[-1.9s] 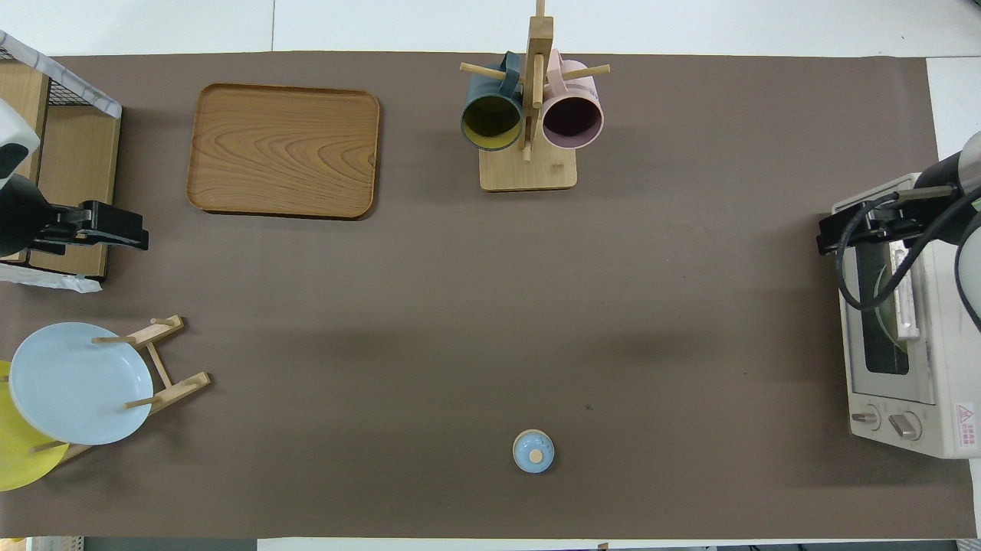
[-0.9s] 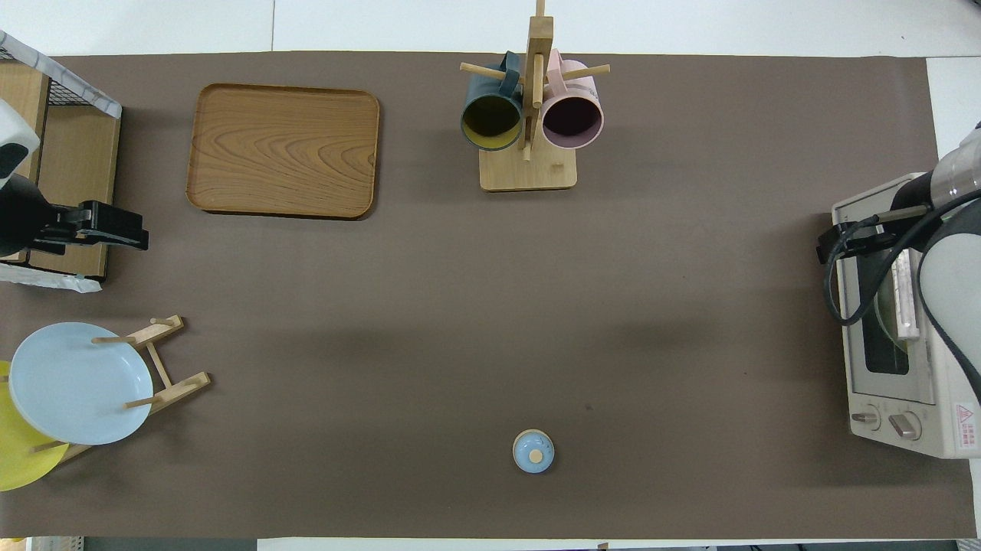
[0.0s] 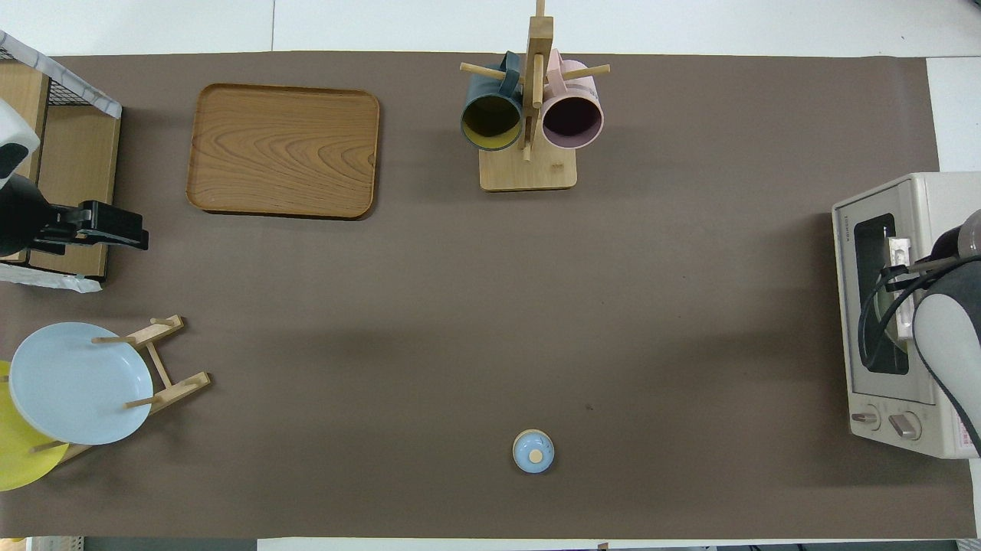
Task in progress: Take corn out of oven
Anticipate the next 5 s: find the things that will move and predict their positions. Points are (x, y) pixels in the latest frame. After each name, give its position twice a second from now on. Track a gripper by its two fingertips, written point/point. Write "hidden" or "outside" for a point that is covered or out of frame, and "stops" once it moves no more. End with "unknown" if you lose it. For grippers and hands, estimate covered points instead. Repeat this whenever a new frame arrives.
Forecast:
toaster oven door: (884, 291) (884, 291) (880, 291) (849, 292) (806, 297) (794, 300) stops
light green plate: (910, 305) (910, 305) (910, 305) hidden hidden hidden (885, 309) (867, 305) (866, 305) (864, 303) (851, 300)
robot's right gripper: (904, 283)/(904, 283) (905, 287)/(904, 287) (891, 288)/(891, 288) (816, 286)/(815, 287) (751, 282)/(750, 282) (733, 280)/(732, 280) (727, 281)/(726, 281) (809, 299)/(774, 296) (817, 308)/(783, 305) (816, 309)/(791, 308) (811, 308)/(809, 308)

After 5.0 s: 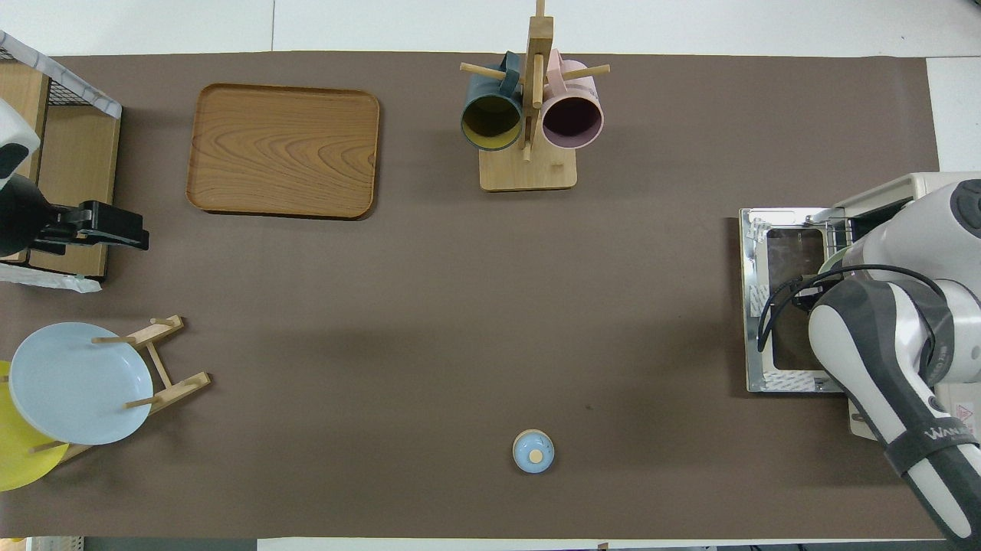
toaster oven door: (794, 300) (794, 300) (794, 300) (794, 300) (794, 300) (794, 300) (794, 300) (794, 300) hidden (880, 291) (883, 291)
light green plate: (863, 302) (732, 286) (599, 281) (536, 299) (523, 304) stops
yellow corn cob: hidden hidden (614, 285) (546, 304) (520, 302) stops
robot's left gripper: (138, 238)/(59, 243) (138, 238)/(58, 243) (138, 238)/(58, 243) (137, 238)/(58, 244) (137, 238)/(58, 243) (166, 242)/(87, 243) (356, 287)/(287, 273) (483, 297)/(425, 282) (523, 309)/(470, 294) (535, 307)/(483, 293) (530, 305)/(504, 302)
robot's right gripper: (813, 308)/(811, 308) (715, 275)/(713, 275) (539, 300)/(537, 300) (477, 309)/(475, 309) (505, 288)/(480, 287) (637, 284)/(636, 284) (711, 310)/(711, 310) (738, 313)/(737, 313) (768, 307)/(767, 307) (889, 303)/(888, 303) (894, 310)/(893, 310)

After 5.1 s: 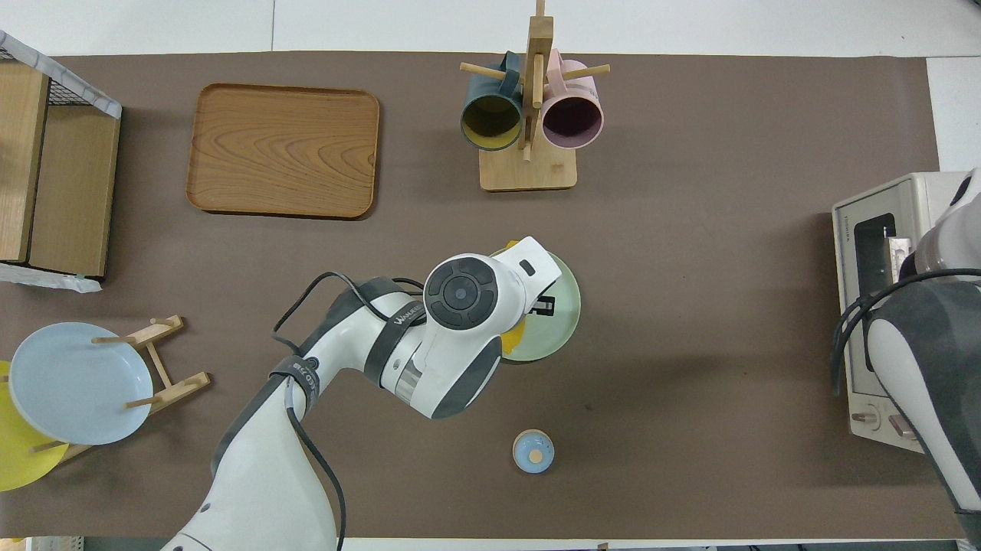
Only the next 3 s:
yellow corn cob: (515, 297) (387, 211) (262, 159) (274, 141) stops
robot's left gripper: (528, 301)/(501, 299) (392, 207)/(363, 212) (275, 161)/(248, 165) (288, 145)/(264, 148) (295, 143)/(250, 148) (187, 145)/(125, 155) (71, 238)/outside
robot's right gripper: (891, 308)/(891, 308) (876, 279)/(841, 287) (882, 261)/(803, 270) (876, 239)/(798, 243) (889, 235)/(811, 237) stops

